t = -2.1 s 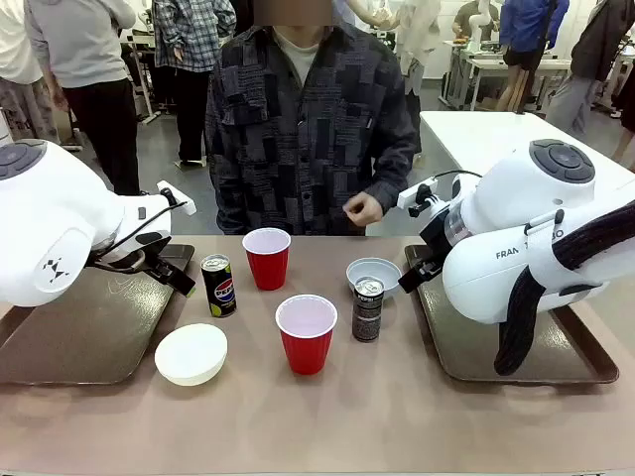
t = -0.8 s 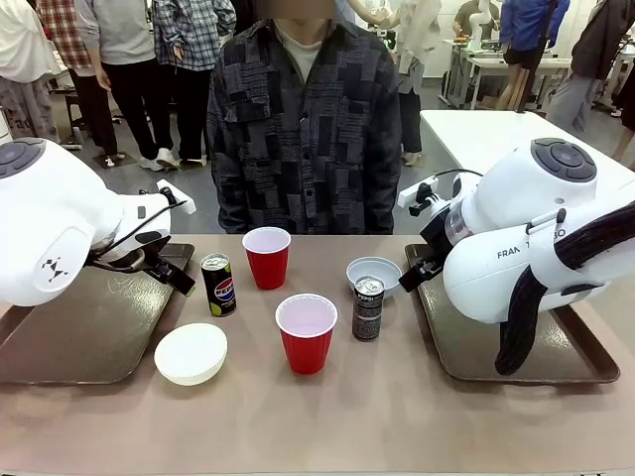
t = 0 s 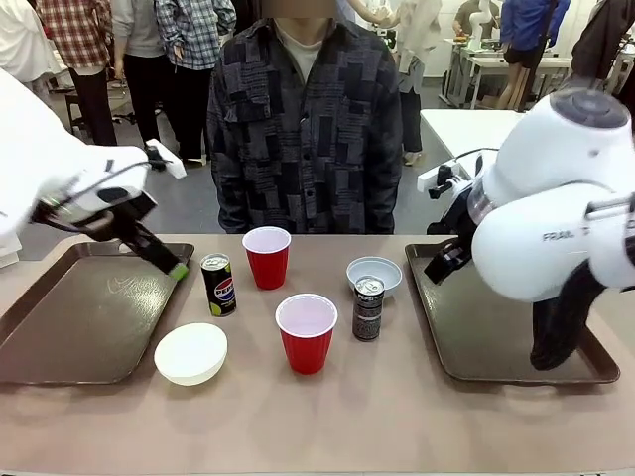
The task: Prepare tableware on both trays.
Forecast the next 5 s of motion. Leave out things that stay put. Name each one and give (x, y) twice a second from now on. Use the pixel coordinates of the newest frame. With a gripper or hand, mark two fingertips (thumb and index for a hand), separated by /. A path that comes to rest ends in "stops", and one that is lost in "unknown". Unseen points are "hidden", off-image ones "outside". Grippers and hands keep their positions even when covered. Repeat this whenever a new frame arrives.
black and lime Pepsi can: (218, 286) (218, 286) (218, 286) (218, 286) (218, 286) (218, 286) (218, 286) (218, 286) (218, 286) (219, 281) (236, 238)
hand on the left: outside outside outside outside outside outside outside (221, 203)/(216, 220) (222, 247)/(195, 272) (239, 269)/(222, 285) (248, 221)/(245, 242)
robot's left gripper: (179, 274)/(150, 250) (102, 278)/(73, 252) (104, 282)/(76, 261) (54, 260)/(36, 276) outside outside outside stops
robot's right gripper: (471, 259)/(434, 282) (510, 279)/(461, 307) (503, 283)/(457, 306) (571, 260)/(544, 242) outside outside outside outside outside outside/(604, 241) (526, 216)/(477, 194)

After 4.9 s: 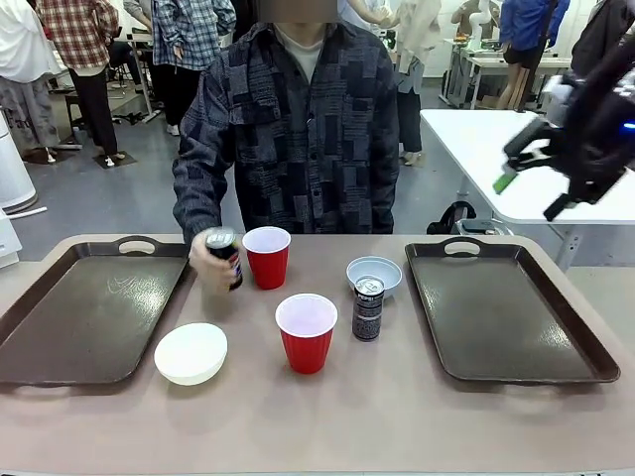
black and lime Pepsi can: (224, 261) (284, 146) (266, 150) (127, 217) (111, 235) (95, 253) (79, 271) stops
light blue bowl: (374, 278) (374, 278) (374, 278) (374, 278) (374, 278) (374, 278) (374, 278) (373, 276) (387, 267) (422, 248) (460, 254)
hand on the left: (240, 244)/(229, 265) (281, 129)/(308, 152) (260, 131)/(287, 150) (148, 203)/(120, 215) outside outside outside outside outside outside outside
robot's right gripper: (545, 220)/(497, 195) (484, 219)/(436, 208) (476, 221)/(429, 210) (452, 228)/(407, 221) (425, 252)/(391, 250) (406, 271)/(381, 271) (403, 271)/(385, 271) (397, 273)/(396, 273) (398, 269)/(397, 269) (423, 225)/(423, 225) (497, 252)/(496, 252)

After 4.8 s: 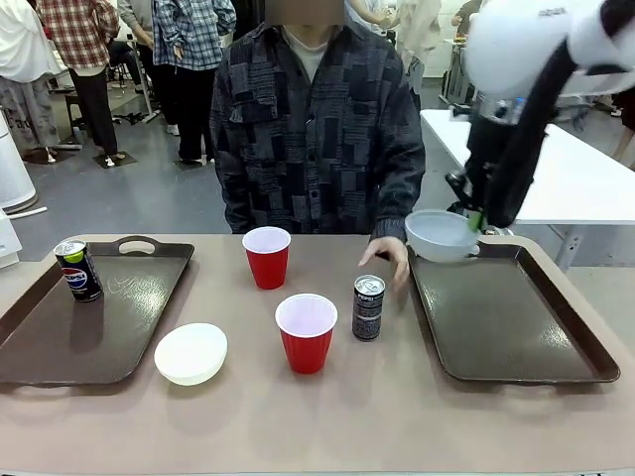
black can with white lettering: (368, 308) (368, 308) (382, 275) (447, 273) (498, 272) stops
light blue bowl: (443, 236) (487, 282) (483, 278) (502, 306) (515, 328) (505, 321) (494, 314) (491, 316) stops
hand on the right: (360, 265)/(396, 282) (348, 303)/(372, 312) (363, 268)/(383, 277) (430, 271)/(456, 273) (483, 273)/(515, 271) outside outside outside outside outside outside
robot's right gripper: (471, 228)/(470, 228) (519, 279)/(518, 279) (518, 275)/(517, 275) (565, 279)/(564, 278) (554, 319)/(553, 319) (548, 296)/(547, 296) (524, 302)/(523, 302) (526, 317)/(513, 317) (544, 307)/(501, 307) (565, 290)/(511, 292) (585, 273)/(525, 274)

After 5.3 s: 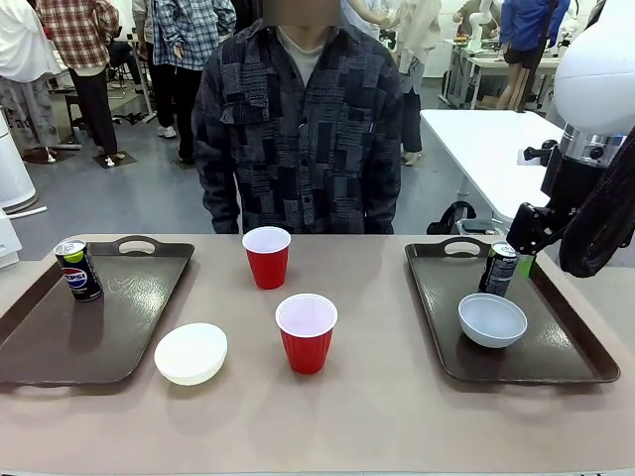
red plastic cup: (307, 333) (307, 333) (307, 333) (304, 329) (297, 319) (290, 308) (275, 117) (279, 104) (256, 181) (148, 270) (124, 286)
hand on the left: outside (239, 216)/(231, 227) (262, 246)/(245, 274) (302, 291)/(272, 340) (299, 287)/(274, 338) (297, 284)/(277, 337) (253, 126)/(301, 142) (255, 112)/(305, 121) (253, 177)/(255, 190) (178, 259)/(127, 278) (189, 257)/(152, 277)
robot's left gripper: outside outside outside (44, 235)/outside (96, 281)/(49, 266) (107, 298)/(62, 282) (110, 298)/(64, 283) (141, 306)/(97, 295) (184, 320)/(143, 306) (121, 332)/(78, 313) (89, 343)/(46, 322)
robot's right gripper: (585, 274)/(524, 275) (585, 274)/(525, 275) (591, 286)/(539, 258) outside outside outside stops

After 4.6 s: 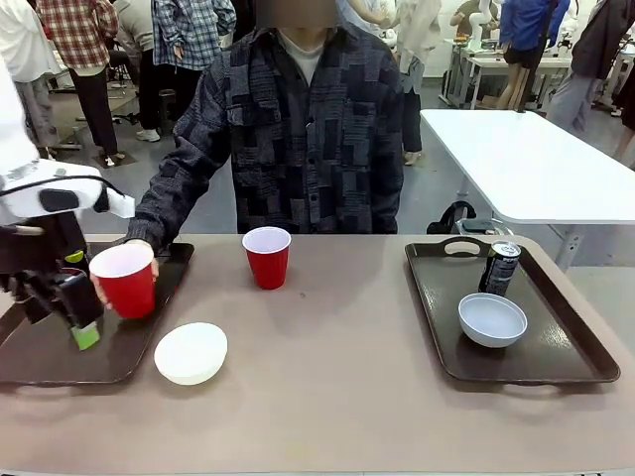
white bowl: (190, 354) (190, 354) (190, 354) (190, 354) (190, 354) (195, 356) (202, 355) (163, 345) (101, 321) (57, 304) (48, 311)
red plastic cup: (125, 281) (123, 287) (121, 293) stops
red plastic cup: (267, 258) (267, 258) (267, 258) (267, 258) (267, 258) (267, 258) (267, 258) (267, 258) (267, 258) (267, 257) (280, 203)
hand on the left: (157, 272)/(104, 299) (197, 253)/(164, 271) (238, 235)/(224, 243) outside outside outside outside outside outside outside outside
hand on the right: outside outside outside outside outside outside outside outside (310, 240)/(313, 260) (282, 243)/(280, 268) (299, 196)/(278, 217)
robot's left gripper: (97, 340)/(53, 318) (92, 342)/(49, 321) (137, 327)/(97, 310) (186, 343)/(147, 325) (195, 351)/(171, 338) (190, 352)/(178, 345) (186, 346)/(184, 345) (168, 343)/(166, 342) (73, 313)/(71, 312) (32, 301)/(30, 301) (17, 312)/(15, 312)

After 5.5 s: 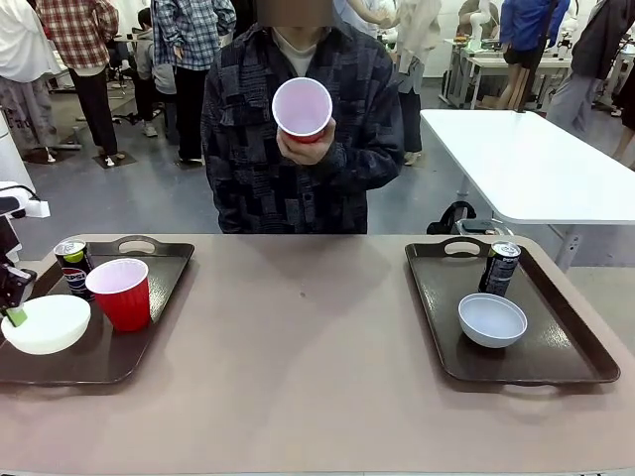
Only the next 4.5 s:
white bowl: (46, 324) (62, 324) (67, 330) stops
red plastic cup: (303, 112) (323, 130) (399, 202) (450, 256) (449, 262) stops
hand on the right: (330, 119)/(283, 135) (346, 135)/(311, 149) (396, 200)/(418, 210) (424, 253)/(474, 249) (428, 234)/(459, 229) outside outside outside outside outside
robot's left gripper: (20, 326)/(18, 326) (37, 324)/(35, 324) (58, 330)/(27, 327) (54, 332)/(29, 330) (46, 318)/outside (24, 290)/outside (25, 290)/outside (26, 290)/outside (14, 261)/outside outside

